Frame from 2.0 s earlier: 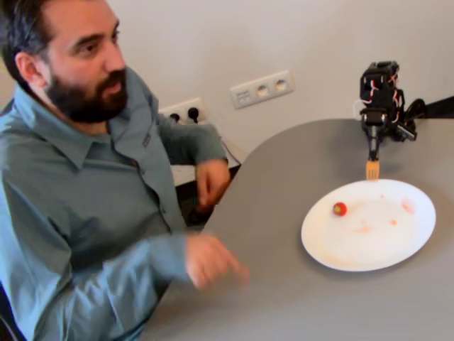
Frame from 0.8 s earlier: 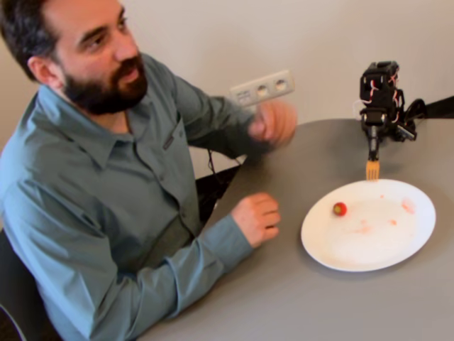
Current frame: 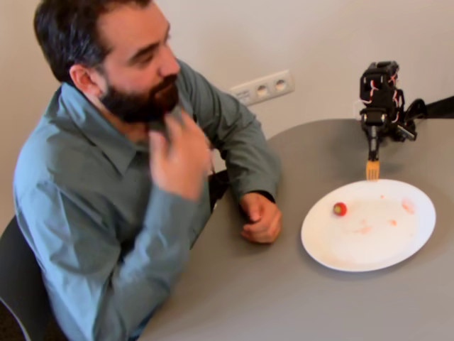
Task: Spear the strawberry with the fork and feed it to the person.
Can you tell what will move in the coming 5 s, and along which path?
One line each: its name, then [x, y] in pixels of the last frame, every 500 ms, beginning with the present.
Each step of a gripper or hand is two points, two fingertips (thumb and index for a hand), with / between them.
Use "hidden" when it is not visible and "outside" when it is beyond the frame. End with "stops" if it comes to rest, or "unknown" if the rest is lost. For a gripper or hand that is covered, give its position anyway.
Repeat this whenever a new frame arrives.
small orange fork: [372, 169] [366, 168] [355, 174] [343, 180] [340, 184] [338, 188] [344, 193] [337, 192] [337, 196] [338, 198] [340, 198]
black robot gripper: [370, 161]/[377, 161] [363, 158]/[370, 158] [352, 165]/[358, 165] [340, 171]/[347, 172] [338, 175]/[344, 176] [335, 180]/[342, 180] [341, 184]/[348, 185] [334, 183]/[340, 183] [334, 187]/[340, 188] [335, 189]/[341, 190] [337, 190]/[343, 190]
human hand on the left: [154, 133]/[169, 115] [236, 229]/[273, 221] [240, 229]/[274, 222] stops
human hand on the right: [254, 217]/[243, 228] [228, 228]/[244, 230] [230, 230]/[246, 230] stops

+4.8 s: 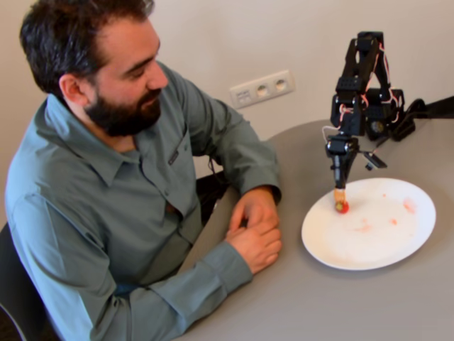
red strawberry: [342, 207] [343, 206] [327, 186] [300, 162] [263, 140] [250, 134] [239, 129] [238, 130] hidden hidden hidden
small orange fork: [340, 197] [340, 199] [326, 177] [301, 152] [268, 131] [255, 126] [246, 122] [245, 121] [261, 111] [341, 123] [341, 165]
black robot gripper: [336, 188]/[343, 188] [338, 192]/[344, 192] [323, 169]/[330, 169] [300, 143]/[306, 145] [270, 121]/[276, 125] [259, 116]/[264, 120] [250, 112]/[255, 116] [250, 110]/[255, 114] [265, 101]/[270, 104] [338, 112]/[345, 113] [340, 153]/[347, 155]

